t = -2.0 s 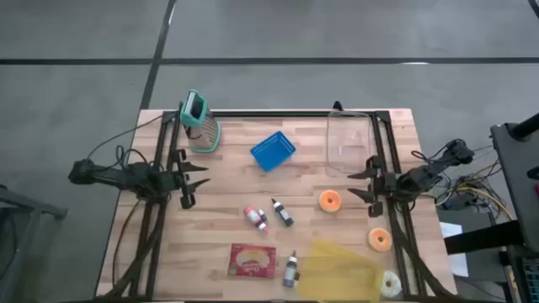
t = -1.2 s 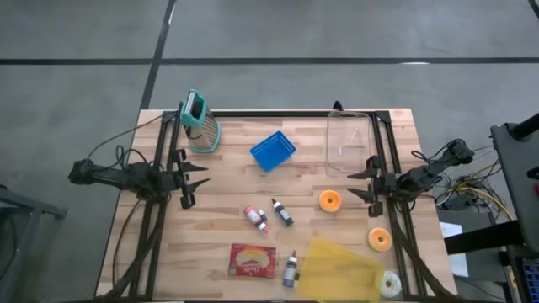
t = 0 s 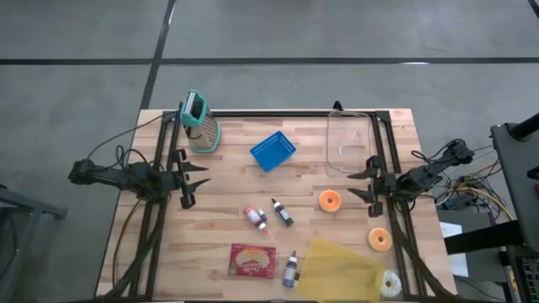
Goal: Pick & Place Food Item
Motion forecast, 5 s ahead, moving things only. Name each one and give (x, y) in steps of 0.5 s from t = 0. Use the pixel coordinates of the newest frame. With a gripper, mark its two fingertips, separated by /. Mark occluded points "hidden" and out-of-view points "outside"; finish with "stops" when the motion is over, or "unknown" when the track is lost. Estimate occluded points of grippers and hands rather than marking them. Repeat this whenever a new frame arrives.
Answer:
robot's right gripper: (347, 189)/(347, 178) (347, 189)/(347, 178) (347, 189)/(347, 178) (347, 189)/(347, 178) (347, 189)/(347, 178) (347, 188)/(347, 178) (350, 185)/(350, 175) (349, 185)/(348, 174) (340, 189)/(339, 177) (320, 193)/(321, 182) (297, 201)/(301, 191)

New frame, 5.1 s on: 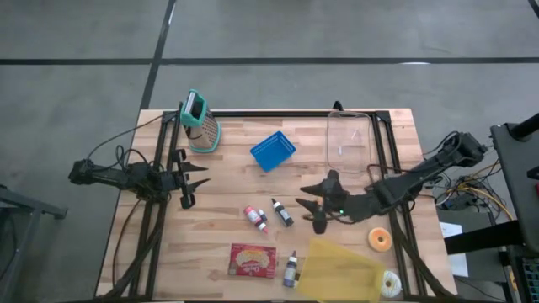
black bottle with white cap: (283, 213) (283, 213) hidden hidden hidden hidden hidden hidden hidden hidden (301, 215)
robot's right gripper: (296, 199)/(300, 190) (288, 205)/(294, 197) (283, 208)/(290, 201) (279, 216)/(285, 210) (280, 217)/(286, 210) (280, 220)/(286, 214) (281, 221)/(287, 215) (283, 220)/(287, 215) (283, 220)/(287, 216) (281, 217)/(285, 213) (295, 218)/(298, 213)

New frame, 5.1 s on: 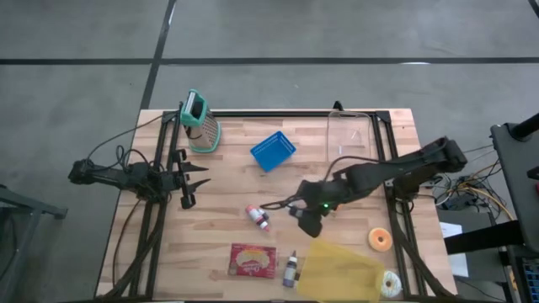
black bottle with white cap: (301, 215) (310, 229) (319, 243) (328, 258) (330, 259) (328, 260) (325, 265) (325, 264) (328, 261) stops
robot's right gripper: (300, 222)/(303, 216) (322, 253)/(325, 247) (334, 263)/(337, 258) (335, 268)/(338, 263) (336, 269)/(339, 264) (333, 270)/(335, 265) (332, 274)/(334, 269) (331, 275)/(334, 269) (330, 275)/(334, 269) (333, 272)/(337, 266) (336, 267)/(340, 261)

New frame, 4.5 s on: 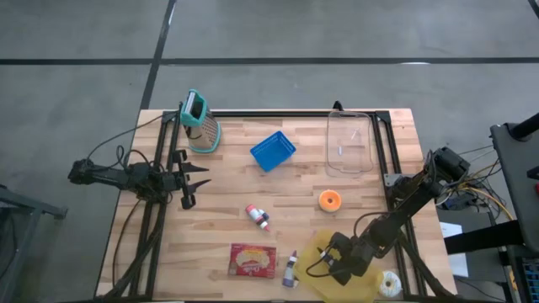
robot's right gripper: (333, 272)/(337, 266) (336, 267)/(340, 261) (338, 263)/(343, 257) (337, 265)/(342, 259) (330, 251)/(336, 244) (315, 238)/(319, 229) (294, 235)/(296, 225) (288, 235)/(293, 229) (285, 237)/(291, 232) (280, 257)/(285, 252) (273, 280)/(280, 274)

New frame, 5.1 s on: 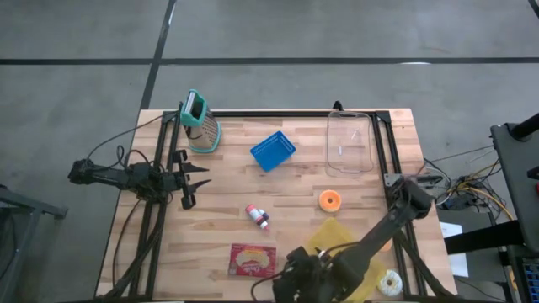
robot's right gripper: (273, 280)/(281, 275) (277, 277)/(286, 275) (282, 275)/(292, 275) (285, 272)/(294, 272) (284, 268)/(293, 269) (285, 269)/(294, 270) (285, 270)/(293, 271) (286, 270)/(292, 271) (285, 267)/(291, 267) (278, 266)/(284, 265) (282, 263)/(287, 261)

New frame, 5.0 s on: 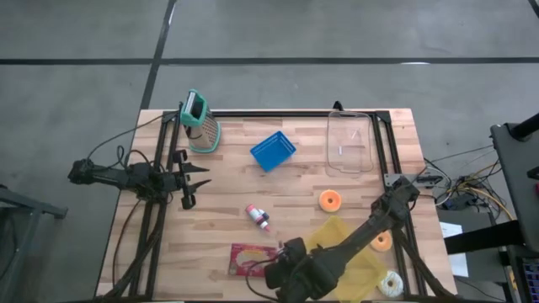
purple bottle with white cap: (284, 262) (296, 262) (309, 262) (326, 250) (340, 241) hidden hidden hidden hidden hidden hidden
robot's right gripper: (282, 263)/(287, 261) (300, 259)/(306, 258) (306, 263)/(312, 262) (322, 249)/(328, 246) (341, 243)/(346, 239) (344, 249)/(348, 246) (338, 253)/(343, 250) (337, 254)/(341, 250) (337, 256)/(342, 252) stops

